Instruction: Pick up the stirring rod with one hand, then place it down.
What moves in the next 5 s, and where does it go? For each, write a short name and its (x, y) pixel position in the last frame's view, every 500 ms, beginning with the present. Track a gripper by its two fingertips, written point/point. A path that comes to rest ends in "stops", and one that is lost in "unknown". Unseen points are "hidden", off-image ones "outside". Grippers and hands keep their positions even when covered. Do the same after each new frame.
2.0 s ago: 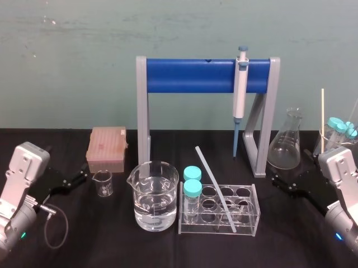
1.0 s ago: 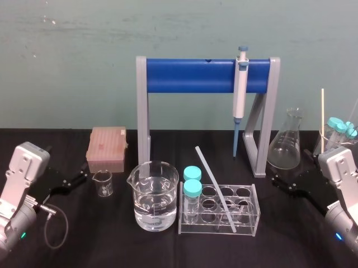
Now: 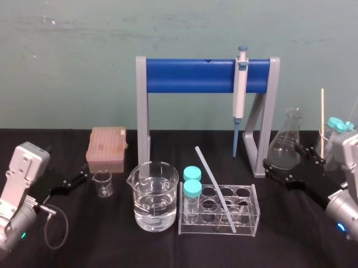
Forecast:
white stirring rod: (216, 189) (216, 189) (216, 189) (216, 189) (216, 189) (216, 189) (216, 187) (219, 174) (230, 150) (254, 109) (260, 112)
robot's right gripper: (263, 159)/(293, 145) (222, 163)/(246, 148) (198, 172)/(220, 154) (185, 169)/(206, 151) (184, 170)/(205, 151) (188, 166)/(201, 154) (195, 162)/(198, 159) (199, 148)/(201, 146) (217, 132)/(219, 131) (250, 75)/(252, 74) (257, 78)/(260, 76)

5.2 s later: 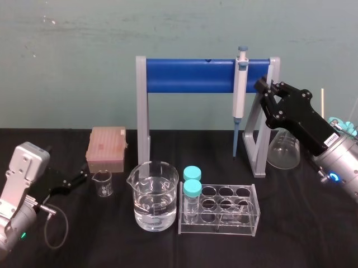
white stirring rod: (263, 113) (262, 115) (260, 118) (260, 120) (260, 121) (260, 122) (254, 131) (240, 151) (230, 162) (224, 167) (222, 173)
robot's right gripper: (257, 80)/(260, 78) (256, 84)/(258, 82) (254, 86)/(256, 84) (253, 87)/(255, 85) (253, 88)/(255, 86) (253, 89)/(256, 87) (251, 93)/(253, 91) (228, 123)/(230, 122) (217, 133)/(219, 131) (212, 134)/(215, 133) (207, 143)/(209, 141)

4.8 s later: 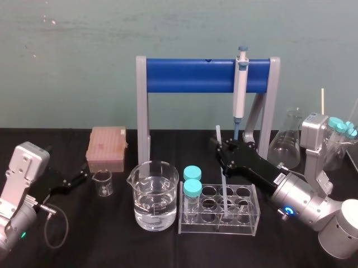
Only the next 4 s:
white stirring rod: (223, 171) (221, 177) (221, 181) (221, 183) (219, 188) stops
robot's right gripper: (210, 139)/(212, 138) (206, 147)/(208, 146) (207, 152)/(209, 150) (208, 152)/(210, 151) (202, 153)/(211, 147) (197, 156)/(216, 143) (237, 160)/(263, 147) (294, 154)/(327, 150) (292, 154)/(325, 149)

